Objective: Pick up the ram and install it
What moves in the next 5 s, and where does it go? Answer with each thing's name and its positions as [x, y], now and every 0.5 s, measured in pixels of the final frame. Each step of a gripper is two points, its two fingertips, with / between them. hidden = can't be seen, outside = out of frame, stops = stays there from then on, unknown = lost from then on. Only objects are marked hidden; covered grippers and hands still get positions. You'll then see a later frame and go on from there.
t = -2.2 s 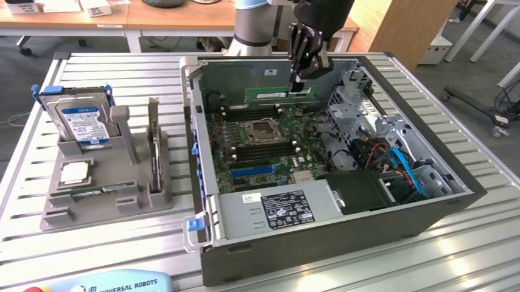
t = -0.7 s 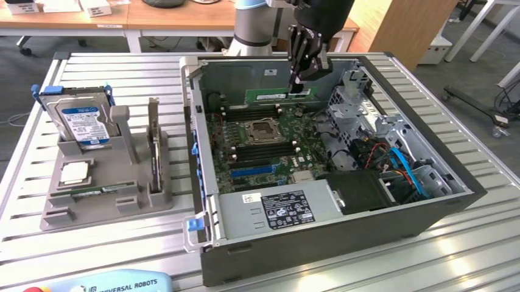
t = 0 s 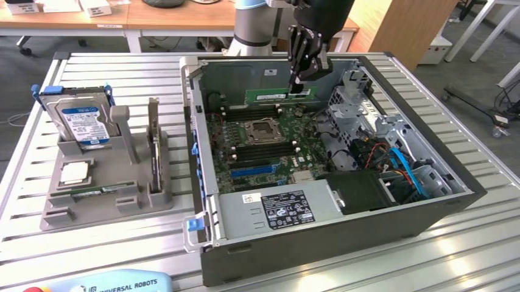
green RAM stick: [280, 96] [280, 97] [279, 98] [279, 100] [279, 101] [279, 103] [279, 104] stops
gripper: [294, 90]/[294, 91] [293, 91]/[294, 91] [293, 93]/[293, 93] [292, 94]/[293, 95] [292, 96]/[292, 97] [292, 98]/[292, 98] [291, 99]/[291, 99] [291, 100]/[291, 100] stops

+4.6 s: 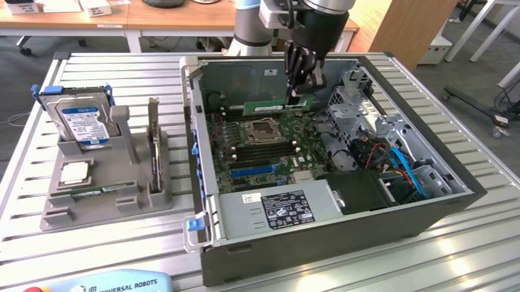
green RAM stick: [278, 107] [278, 108] [277, 109] [277, 110] [277, 111] [276, 112] [276, 113] [276, 114] [276, 115] stops
gripper: [290, 102]/[291, 102] [290, 103]/[290, 103] [290, 104]/[290, 104] [289, 105]/[290, 105] [289, 106]/[289, 107] [289, 107]/[289, 108] [289, 108]/[289, 109] [288, 109]/[288, 110] [288, 111]/[288, 111] stops

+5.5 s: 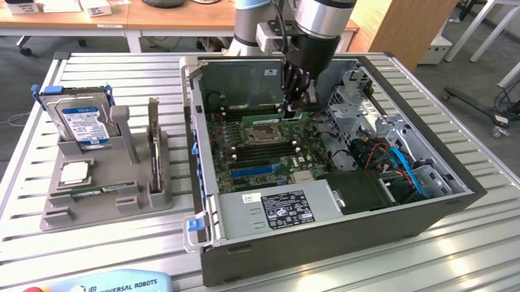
green RAM stick: [275, 121] [274, 122] [274, 123] [274, 124] [273, 126] [273, 127] [272, 128] stops
gripper: [286, 115]/[287, 116] [286, 117]/[286, 117] [286, 118]/[286, 119] [285, 120]/[285, 120] [285, 121]/[285, 122] [284, 123]/[285, 123] [284, 124]/[284, 124] stops

